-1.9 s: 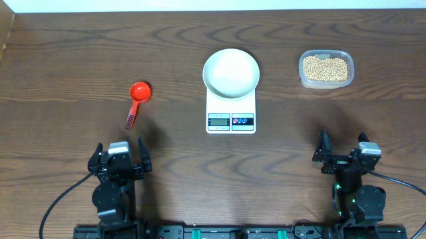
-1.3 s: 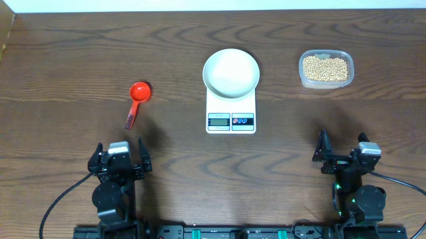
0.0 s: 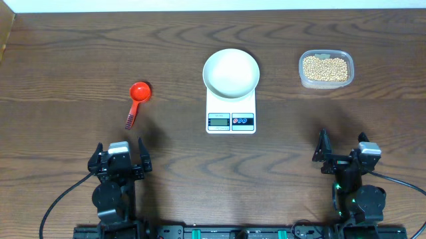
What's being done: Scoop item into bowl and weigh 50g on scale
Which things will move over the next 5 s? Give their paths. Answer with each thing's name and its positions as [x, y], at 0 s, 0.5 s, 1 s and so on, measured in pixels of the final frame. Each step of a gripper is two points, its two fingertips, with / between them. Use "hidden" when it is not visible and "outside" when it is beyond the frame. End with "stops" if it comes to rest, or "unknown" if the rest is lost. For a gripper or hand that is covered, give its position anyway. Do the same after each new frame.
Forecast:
robot's left gripper: [102, 144]/[138, 139] [102, 144]/[138, 139] [102, 144]/[138, 139] [103, 144]/[139, 140] [103, 125]/[140, 124] [99, 79]/[135, 80] [114, 68]/[145, 65] [111, 72]/[142, 68] [108, 86]/[137, 86] [114, 89]/[137, 89] [117, 86]/[136, 86]

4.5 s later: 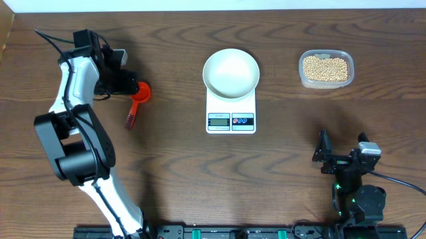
red measuring scoop: [137, 102] [137, 102] [137, 102] [137, 102] [137, 101] [138, 100] [137, 88] [125, 50] [112, 16] [113, 12] [113, 12]
robot's left gripper: [114, 89]/[137, 89] [117, 86]/[136, 86] [124, 87]/[136, 87] [125, 89]/[137, 89] [127, 91]/[136, 91] [129, 91]/[135, 91] [132, 88]/[133, 88] [112, 40]/[113, 40] [100, 22]/[100, 20] [106, 21]/[106, 20] [106, 21]/[106, 20]
robot's right gripper: [323, 131]/[359, 134] [323, 131]/[359, 134] [323, 131]/[359, 134] [323, 131]/[359, 134] [323, 131]/[359, 134] [323, 131]/[359, 134] [323, 131]/[359, 134] [323, 131]/[359, 134] [323, 131]/[359, 134] [327, 128]/[363, 131] [340, 119]/[377, 124]

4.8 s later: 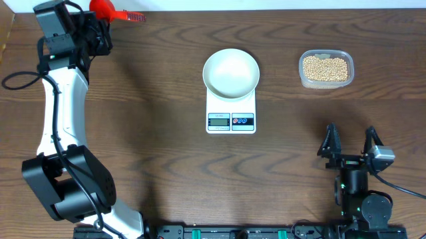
red measuring scoop: [113, 12] [113, 12] [121, 11] [155, 9] [169, 10] [175, 18] [183, 27] [183, 29] [184, 32] [183, 34] [183, 37]
robot's left gripper: [106, 21]/[106, 20] [106, 21]/[106, 20] [111, 20]/[111, 19] [154, 17]/[153, 16] [162, 17]/[162, 16] [168, 36]/[168, 35] [176, 37]/[176, 35] [176, 37]/[176, 35] [176, 42]/[176, 41] [176, 42]/[176, 41] [176, 49]/[176, 48]
robot's right gripper: [332, 124]/[368, 128] [349, 94]/[391, 97] [376, 10]/[420, 1] outside outside [266, 4]/outside [234, 5]/[242, 10] [224, 17]/[233, 24] [205, 32]/[213, 34] [198, 35]/[204, 37] [197, 36]/[202, 37]

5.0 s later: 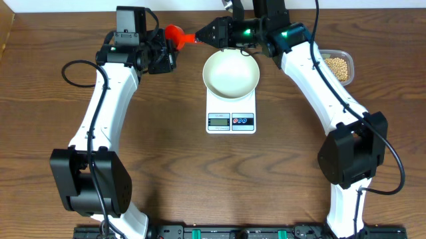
red measuring scoop: [183, 37] [187, 38] [190, 39] [190, 39] [192, 37] [203, 29] [261, 12] [310, 0] [329, 27] [344, 46] [350, 51]
robot's left gripper: [176, 49]/[176, 48] [182, 50]/[182, 49] [182, 50]/[182, 49] [182, 50]/[182, 49] [182, 51]/[181, 48] [188, 63]/[186, 35] [173, 51]/[189, 32] [177, 44]/[195, 36] [171, 66]/[191, 62] [175, 80]/[190, 79] [217, 106]/[225, 107]
robot's right gripper: [197, 36]/[202, 37] [196, 39]/[200, 39] [197, 40]/[200, 40] [198, 41]/[200, 41] [201, 40]/[201, 40] [221, 26]/[221, 26] [304, 1]/[304, 1] outside [321, 28]/[321, 28] [359, 48]/[359, 48] [363, 49]/[363, 49]

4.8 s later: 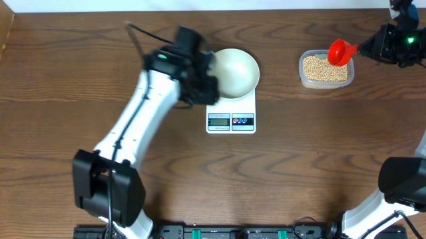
robot's left gripper: [208, 99]/[219, 100] [224, 119]/[233, 121] [236, 131]/[238, 132] [241, 123]/[242, 124] [236, 118]/[237, 118] [233, 115]/[234, 116] [234, 118]/[235, 118] stops

